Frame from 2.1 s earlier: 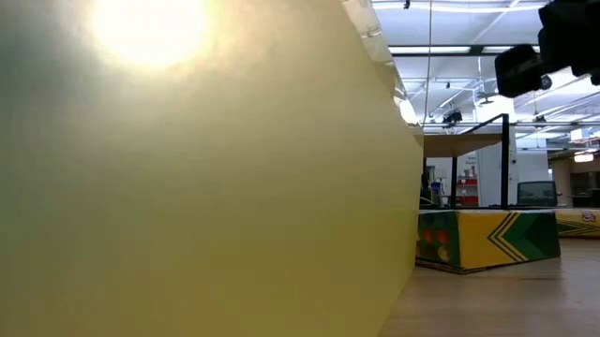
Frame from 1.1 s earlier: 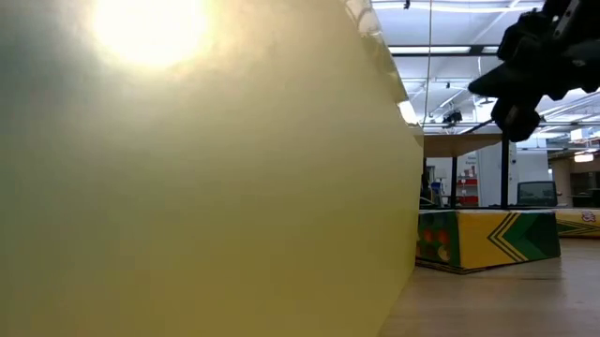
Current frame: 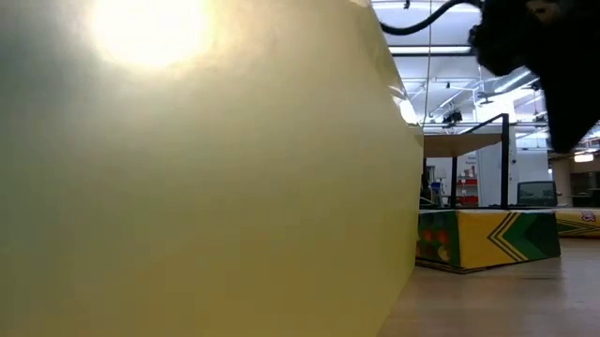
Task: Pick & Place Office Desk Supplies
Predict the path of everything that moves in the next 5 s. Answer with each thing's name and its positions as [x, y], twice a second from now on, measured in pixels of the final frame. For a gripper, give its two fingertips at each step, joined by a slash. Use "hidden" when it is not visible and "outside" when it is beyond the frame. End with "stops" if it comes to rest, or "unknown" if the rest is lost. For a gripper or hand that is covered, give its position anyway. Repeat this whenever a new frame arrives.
teal-handled pliers: hidden hidden hidden hidden hidden hidden [497, 73] [421, 32] hidden hidden hidden
robot's left gripper: [83, 63]/[53, 55] [80, 73]/[51, 66] [80, 74]/[51, 67] [79, 80]/[49, 73] [78, 84]/[48, 78] stops
robot's right gripper: [559, 151]/[559, 151] outside outside outside outside outside [552, 125]/[552, 125] [412, 26]/[412, 26] outside outside [205, 59]/[205, 59]

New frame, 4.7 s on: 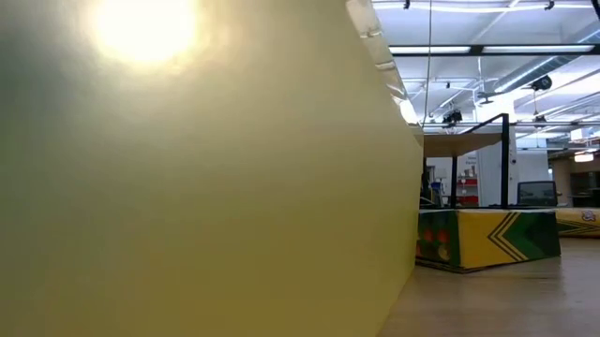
robot's left gripper: [78, 84]/[48, 78] [77, 85]/[48, 78] [77, 85]/[47, 79] [77, 87]/[47, 81] [77, 87]/[47, 80] [77, 87]/[47, 81] [76, 91]/[46, 86] [75, 100]/[45, 94] [74, 105]/[44, 99] stops
robot's right gripper: [223, 6]/[223, 6] [191, 102]/[191, 102] [127, 170]/[127, 170] [131, 200]/[131, 200] [141, 217]/[141, 217] [139, 206]/[142, 209] [179, 152]/[181, 156] [224, 126]/[224, 129] [220, 119]/[220, 122] [211, 101]/[211, 105] [205, 89]/[206, 92]

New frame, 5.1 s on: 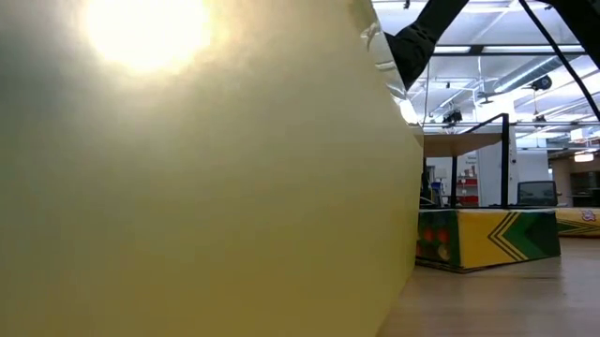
robot's left gripper: [74, 104]/[44, 99] [74, 104]/[44, 100] [98, 44]/[72, 30] [124, 116]/[107, 107] [147, 148]/[130, 143] [163, 190]/[139, 189] [159, 220]/[133, 221] [153, 228]/[141, 229] [145, 228]/[145, 228] [135, 169]/[134, 169] [64, 100]/[64, 100]

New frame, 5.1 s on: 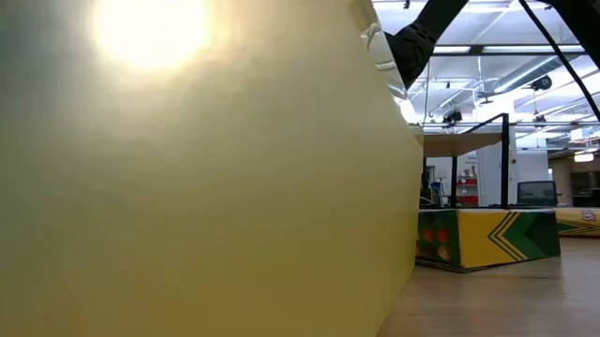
robot's left gripper: [26, 93]/[25, 92] outside outside outside outside outside outside outside [115, 81]/[99, 66] [186, 65]/[177, 54] [200, 61]/[189, 54]

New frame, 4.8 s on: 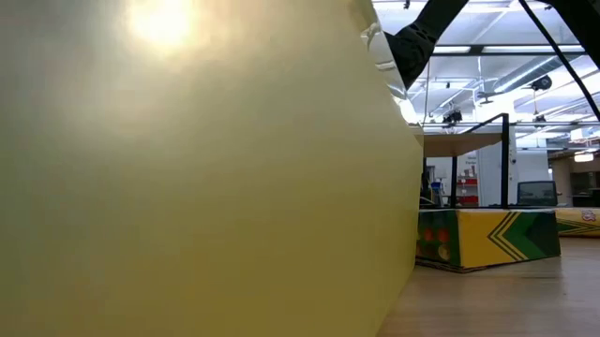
robot's left gripper: [200, 57]/[189, 49] [188, 40]/[172, 29] [182, 52]/[165, 42] [182, 52]/[165, 42] [180, 57]/[164, 45] [180, 58]/[164, 46] [178, 65]/[161, 54] stops
robot's right gripper: [204, 87]/[205, 90] [204, 87]/[205, 90] [205, 88]/[205, 91] [205, 91]/[206, 94] [205, 90]/[206, 94] [225, 70]/[225, 75] [371, 41]/[373, 46] [409, 43]/[411, 48] [411, 44]/[412, 49] [436, 69]/[438, 73] [505, 124]/[508, 126]

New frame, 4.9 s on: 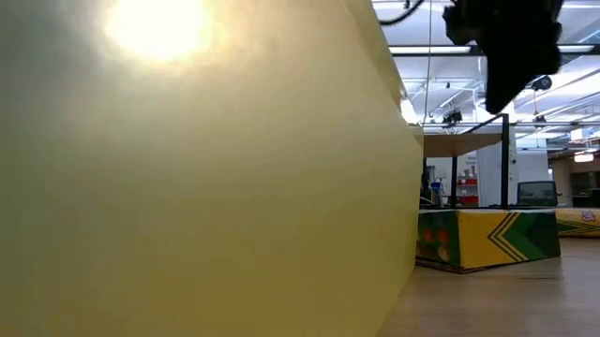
robot's left gripper: [177, 67]/[160, 57] [176, 70]/[159, 60] [175, 72]/[158, 62] [175, 72]/[158, 62] [175, 72]/[158, 62] [175, 72]/[158, 62] [175, 72]/[158, 62] [172, 78]/[155, 69] [171, 82]/[153, 74] [170, 84]/[153, 75] [167, 90]/[149, 82]
robot's right gripper: [491, 111]/[493, 113] [546, 177]/[551, 176] [553, 211]/[560, 209] [561, 232]/[565, 231] [519, 202]/[519, 202] [366, 11]/[366, 11] outside [228, 53]/[229, 53] [198, 75]/[198, 75] [155, 97]/[155, 97] [144, 139]/[144, 140]

